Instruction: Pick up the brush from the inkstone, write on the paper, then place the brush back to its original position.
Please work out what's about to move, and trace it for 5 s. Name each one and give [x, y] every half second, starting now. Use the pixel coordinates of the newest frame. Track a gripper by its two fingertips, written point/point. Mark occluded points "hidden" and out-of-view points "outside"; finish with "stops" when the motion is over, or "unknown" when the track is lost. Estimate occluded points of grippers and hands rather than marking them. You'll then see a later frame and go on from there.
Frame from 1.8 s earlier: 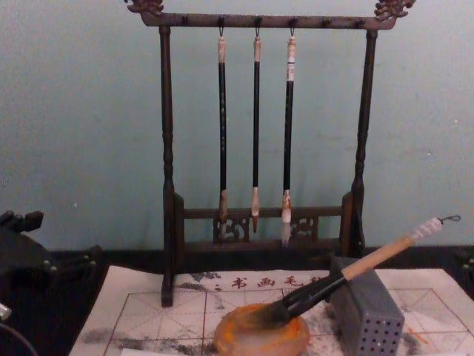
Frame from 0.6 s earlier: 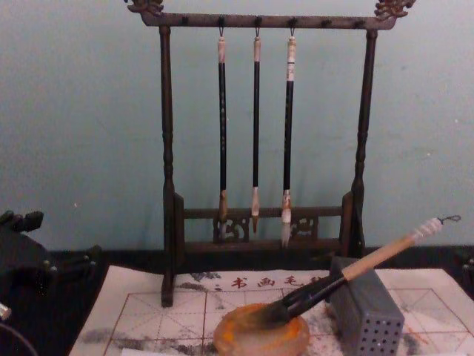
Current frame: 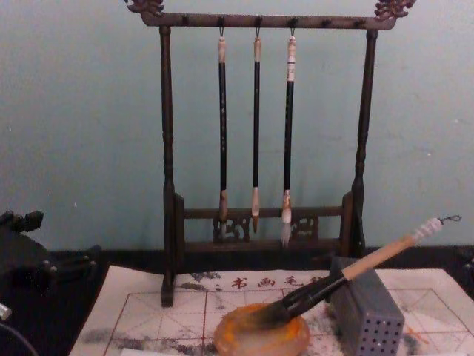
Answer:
robot's right gripper: [465, 253]/outside outside [439, 244]/outside [421, 222]/[448, 255] [412, 208]/[427, 249] [400, 211]/[413, 253] [396, 211]/[409, 253] [397, 210]/[409, 252] [397, 211]/[410, 253] [398, 217]/[407, 246] [403, 228]/[406, 238]

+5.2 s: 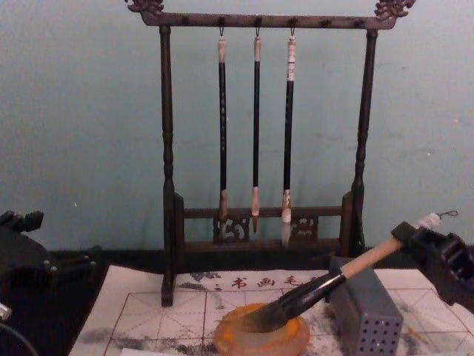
large calligraphy brush with wooden handle: [331, 279] [331, 277] [335, 269] [345, 254] [363, 268] [384, 288] [405, 307] [412, 320] [410, 330] [408, 336] [414, 335]
robot's right gripper: [403, 229]/[406, 238] [403, 229]/[406, 238] [407, 216]/[409, 224] [422, 189]/[423, 197] [430, 184]/[430, 193] [435, 199]/[435, 207] [454, 215]/[455, 220] [455, 225]/[457, 229] [449, 235]/[451, 238] [446, 242]/[447, 244] [452, 242]/[454, 245]

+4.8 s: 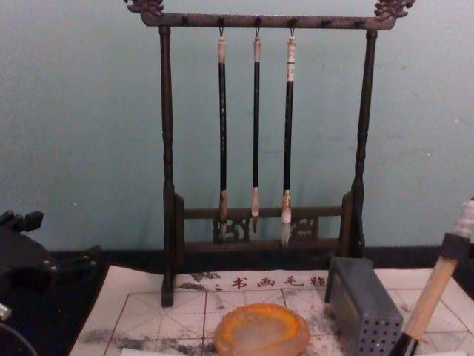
large calligraphy brush with wooden handle: [409, 337] [423, 331] [436, 324] [443, 310] [427, 282] [389, 257] [351, 248] [334, 256] [330, 261] [327, 267] [327, 274]
robot's right gripper: [448, 242]/[449, 245] [461, 240]/[463, 243] outside outside outside [450, 170]/[452, 177] [408, 184]/[412, 191] [388, 197]/[392, 204] [378, 207]/[383, 213] [385, 213]/[390, 219] [392, 225]/[397, 232]

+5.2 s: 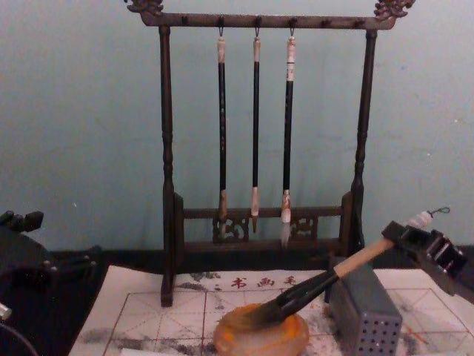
robot's right gripper: [393, 229]/[398, 236] [398, 236]/[403, 243] [398, 237]/[403, 244] [398, 236]/[403, 244] [391, 228]/[406, 249] [386, 221]/[412, 256] [387, 220]/[412, 255] [406, 232]/[439, 261] [427, 270]/outside [429, 278]/outside [431, 275]/outside

